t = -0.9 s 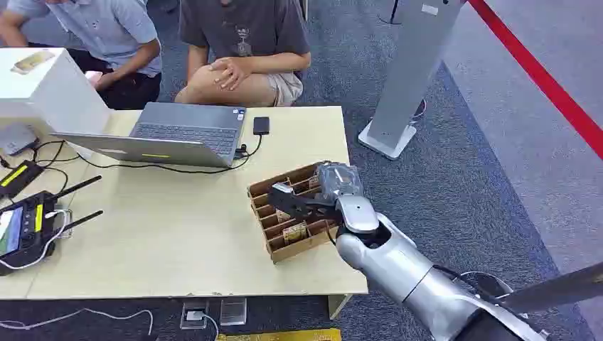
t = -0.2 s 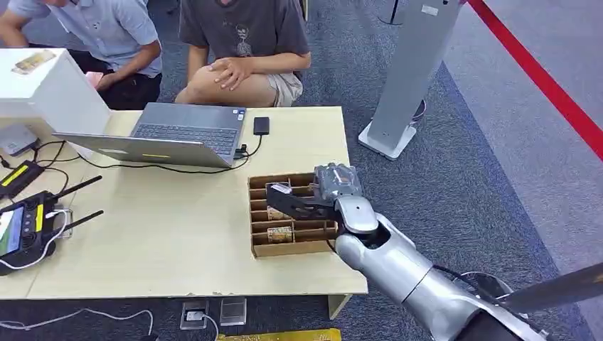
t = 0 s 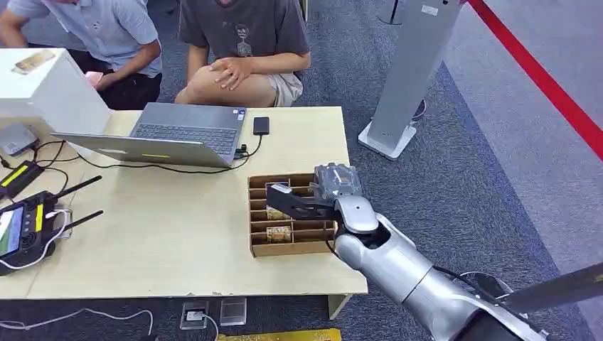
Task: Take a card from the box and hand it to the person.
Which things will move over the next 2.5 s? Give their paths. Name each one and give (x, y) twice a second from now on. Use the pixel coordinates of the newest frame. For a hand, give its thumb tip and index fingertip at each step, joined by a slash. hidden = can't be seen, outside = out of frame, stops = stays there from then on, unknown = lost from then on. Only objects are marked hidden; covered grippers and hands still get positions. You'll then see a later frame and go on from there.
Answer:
small yellow card pack: (318, 187) (317, 162) (310, 135) (280, 114) (280, 103) (241, 69)
five-fingered robot hand: (315, 195)/(317, 181) (312, 169)/(316, 154) (304, 142)/(308, 127) (276, 120)/(278, 104) (283, 116)/(287, 96) (287, 118)/(283, 83)
human hand on the right: (210, 66)/(215, 81) (210, 66)/(215, 81) (214, 65)/(218, 80) (244, 68)/(245, 79) (281, 82)/(282, 94) (248, 65)/(247, 71)
human hand on the left: (96, 80)/(92, 89) (96, 80)/(92, 89) (96, 79)/(92, 88) (94, 77)/(92, 86) (91, 75)/(93, 85) (107, 81)/(110, 93)

